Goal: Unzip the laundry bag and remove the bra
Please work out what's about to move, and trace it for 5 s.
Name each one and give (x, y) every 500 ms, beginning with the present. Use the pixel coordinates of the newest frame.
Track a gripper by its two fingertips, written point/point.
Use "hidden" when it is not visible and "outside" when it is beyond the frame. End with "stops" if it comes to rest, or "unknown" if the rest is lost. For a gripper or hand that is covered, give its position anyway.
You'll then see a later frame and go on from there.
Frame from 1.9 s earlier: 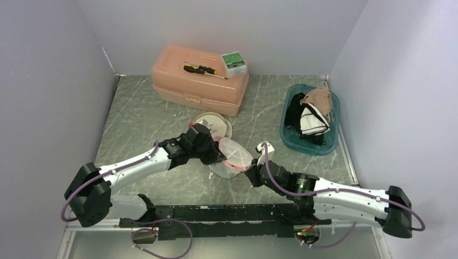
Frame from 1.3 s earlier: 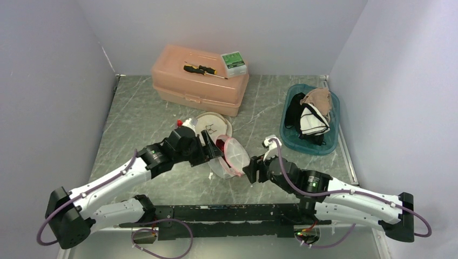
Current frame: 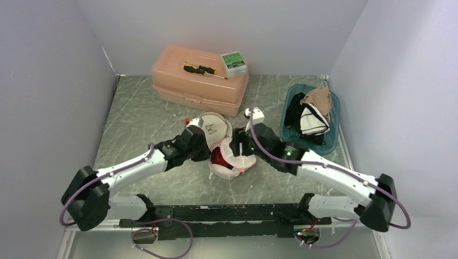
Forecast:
robot's left gripper: (212, 154)/(212, 154) (219, 161)/(219, 161) (220, 160)/(220, 160) (218, 160)/(218, 160) (200, 164)/(215, 159) (202, 135)/(220, 136) (209, 136)/(223, 144) (221, 141)/(222, 141) (218, 119)/(218, 119) (205, 153)/(205, 153) (213, 150)/(213, 150)
robot's right gripper: (231, 144)/(245, 140) (222, 147)/(236, 141) (226, 151)/(236, 145) (232, 141)/(232, 141) (246, 154)/(246, 154) (245, 155)/(245, 155) (245, 157)/(245, 157) (246, 157)/(246, 157) (245, 138)/(245, 137) (252, 147)/(253, 147) (252, 161)/(266, 155)

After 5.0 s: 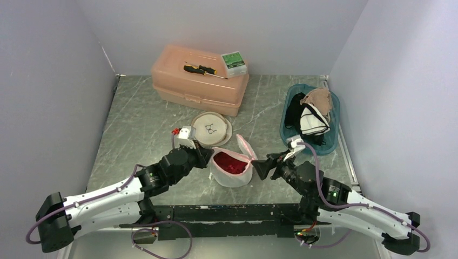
white mesh laundry bag with pink trim: (232, 165) (223, 162) (220, 163) (219, 163) (219, 163) (222, 162) (230, 161) (233, 164) (237, 166) (231, 168) (229, 169)
red bra: (230, 165) (218, 164) (215, 166) (214, 166) (214, 166) (217, 165) (228, 168) (228, 169) (227, 171) (218, 167) (216, 167)
robot's left gripper: (213, 150)/(213, 150) (207, 149)/(207, 149) (203, 161)/(203, 161) (205, 166)/(205, 166) (204, 166)/(204, 166) (204, 166)/(204, 166) (204, 159)/(204, 159) (206, 160)/(206, 160) (205, 157)/(205, 157) (199, 153)/(199, 153) (198, 158)/(198, 158)
robot's right gripper: (252, 160)/(267, 154) (241, 137)/(260, 133) (221, 137)/(238, 132) (212, 142)/(228, 135) (213, 145)/(224, 138) (225, 142)/(226, 142) (239, 132)/(240, 132) (252, 151)/(253, 150) (253, 158)/(267, 151) (266, 139)/(283, 135) (237, 167)/(250, 164)

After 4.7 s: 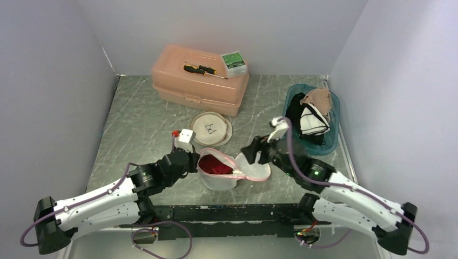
white mesh laundry bag with pink trim: (229, 169) (229, 170) (230, 169) (232, 167) (234, 164) (236, 163) stops
red bra: (216, 167) (216, 168) (218, 169) (222, 168) (226, 167) (228, 165) (227, 166) (226, 168) stops
robot's left gripper: (199, 155)/(199, 155) (199, 161)/(199, 161) (200, 163)/(200, 163) (200, 151)/(200, 151) (202, 167)/(202, 167) (208, 166)/(209, 166) (211, 166)/(214, 166) (210, 173)/(212, 173) (210, 172)/(212, 172) (209, 170)/(209, 170) (209, 163)/(209, 163)
robot's right gripper: (242, 149)/(256, 145) (233, 171)/(244, 169) (237, 177)/(242, 177) (242, 140)/(242, 140) (253, 170)/(253, 170) (251, 166)/(263, 163) (239, 168)/(243, 166) (238, 178)/(245, 175) (227, 166)/(241, 157) (222, 174)/(234, 159) (216, 178)/(225, 163)

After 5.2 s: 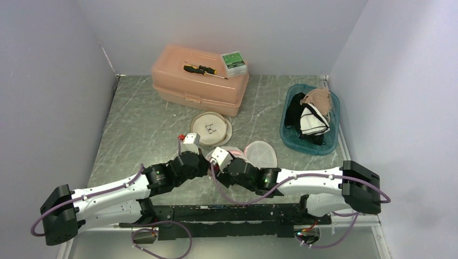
robot's left gripper: (210, 163)/(210, 163) (211, 163)/(211, 163) (211, 164)/(211, 164) (209, 170)/(213, 170) (214, 172)/(214, 172) (214, 171)/(214, 171) (213, 173)/(213, 173) (213, 174)/(213, 174) (213, 175)/(213, 175) (211, 174)/(211, 174) (206, 177)/(206, 177)
robot's right gripper: (217, 174)/(224, 164) (217, 172)/(225, 162) (221, 168)/(223, 165) (222, 167)/(223, 165) (218, 171)/(225, 162) (218, 170)/(224, 163) (218, 168)/(225, 161) (216, 170)/(224, 162) (219, 166)/(221, 164) (224, 163)/(224, 163) (228, 165)/(228, 165)

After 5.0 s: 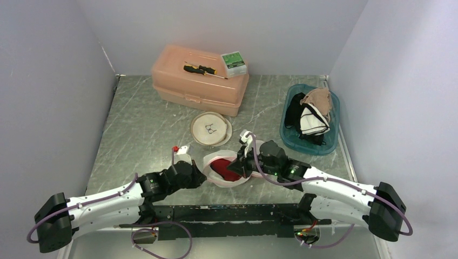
red bra: (226, 170) (223, 172) (230, 159) (275, 136) (320, 112) (322, 124) (315, 134) stops
robot's left gripper: (206, 177)/(206, 177) (207, 173)/(207, 173) (205, 173)/(205, 173) (204, 172)/(204, 172) (202, 168)/(202, 168) (203, 168)/(203, 168) (206, 167)/(206, 167) (206, 168)/(206, 168) (203, 169)/(205, 168) (193, 170)/(201, 169) (191, 160)/(205, 162)
robot's right gripper: (227, 167)/(228, 166) (226, 170)/(226, 170) (235, 153)/(235, 153) (284, 98)/(284, 98) (325, 95)/(325, 96) (319, 108)/(320, 108) (306, 124)/(307, 124) (292, 115)/(309, 123) (313, 122)/(317, 126) (304, 121)/(311, 128) (246, 139)/(256, 137)

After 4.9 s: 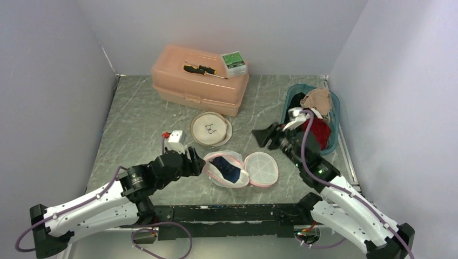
white mesh laundry bag with pink trim: (240, 169) (237, 163) (235, 157) (234, 156) (239, 166) (241, 166) (239, 168) stops
navy blue bra: (226, 168) (227, 162) (229, 156) (230, 156) (230, 171) (227, 170) (224, 173) (221, 175) stops
robot's left gripper: (191, 160)/(205, 161) (199, 158)/(214, 160) (213, 160)/(213, 160) (215, 150)/(215, 150) (215, 170)/(215, 170) (216, 167)/(216, 167) (209, 174)/(209, 174) (206, 178)/(206, 178) (203, 181)/(203, 181) (205, 180)/(205, 180) (207, 180)/(207, 180)
robot's right gripper: (253, 130)/(263, 129) (237, 169)/(249, 165) (248, 171)/(249, 171) (248, 158)/(249, 158) (251, 171)/(260, 168) (228, 179)/(234, 173) (222, 187)/(227, 181) (221, 183)/(225, 178) (216, 182)/(218, 180) (222, 189)/(230, 180) (224, 173)/(236, 167)

